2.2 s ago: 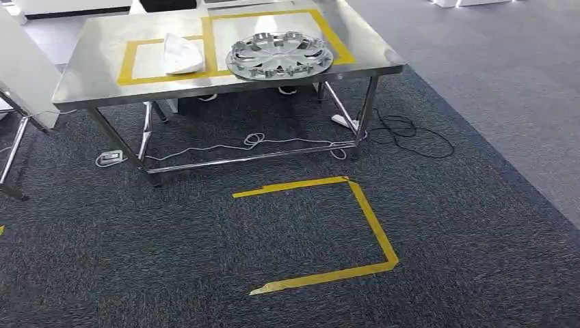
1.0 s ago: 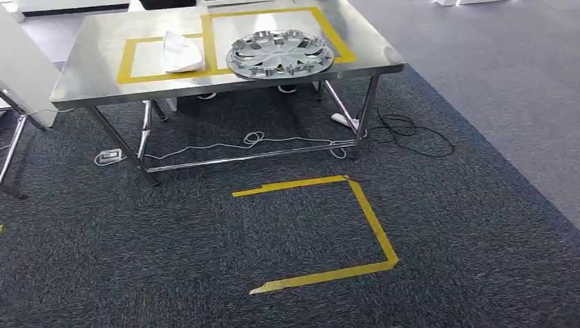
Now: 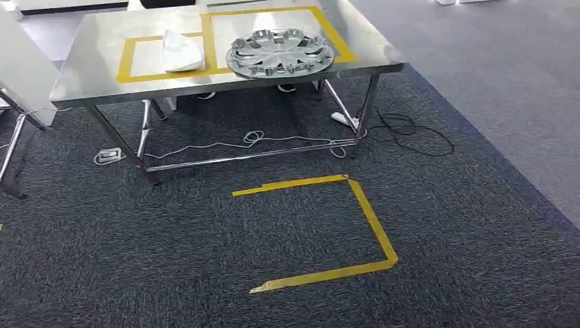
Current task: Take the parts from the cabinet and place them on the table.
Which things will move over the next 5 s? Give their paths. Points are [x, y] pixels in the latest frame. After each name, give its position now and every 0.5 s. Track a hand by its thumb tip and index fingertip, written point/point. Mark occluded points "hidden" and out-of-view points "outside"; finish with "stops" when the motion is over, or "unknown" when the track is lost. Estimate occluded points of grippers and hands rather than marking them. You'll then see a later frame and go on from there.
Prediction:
human hand on the left: outside outside outside outside outside [486, 104]/[484, 106] [419, 88]/[417, 90] [361, 78]/[359, 80] [298, 76]/[295, 77] [235, 75]/[232, 74] [207, 77]/[204, 76]
human hand on the right: outside outside outside outside outside outside [537, 143]/[538, 154] [475, 120]/[476, 129] [414, 106]/[416, 115] [353, 92]/[356, 100] [326, 91]/[330, 98]

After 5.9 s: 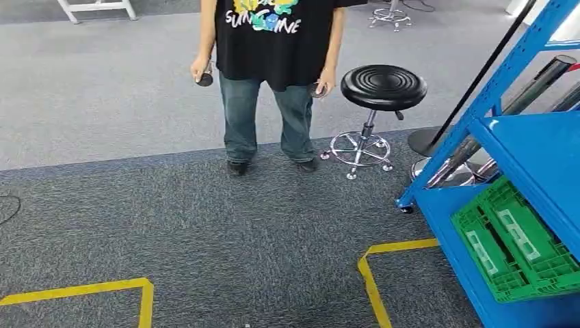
human hand on the left: [198, 80]/[194, 79] [191, 84]/[188, 83] [170, 89]/[167, 87] [171, 90]/[168, 88] [163, 96]/[159, 93] [166, 97]/[162, 95] [157, 100]/[153, 98] [160, 101]/[156, 99] [160, 101]/[157, 99] [146, 105]/[142, 103] [82, 123]/[77, 121]
human hand on the right: [317, 92]/[321, 98] [311, 95]/[315, 101] [292, 98]/[296, 103] [297, 100]/[301, 106] [289, 104]/[294, 110] [294, 107]/[300, 113] [287, 107]/[292, 113] [289, 108]/[295, 114] [290, 108]/[295, 115] [276, 111]/[281, 117] [220, 115]/[227, 121]

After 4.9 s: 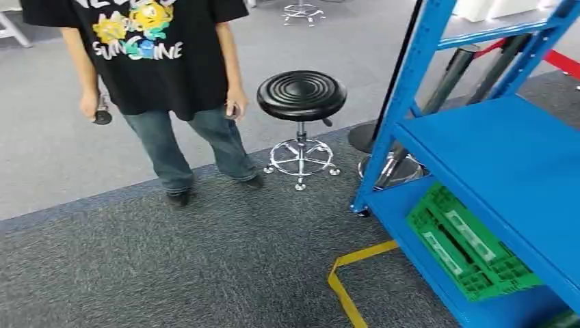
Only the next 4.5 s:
human hand on the left: [93, 120]/[88, 118] [38, 137]/[33, 135] outside outside outside outside outside outside outside outside
human hand on the right: [228, 114]/[236, 120] [187, 121]/[194, 126] [125, 136]/[134, 142] [74, 149]/[85, 154] [13, 178]/[24, 183] outside outside outside outside outside

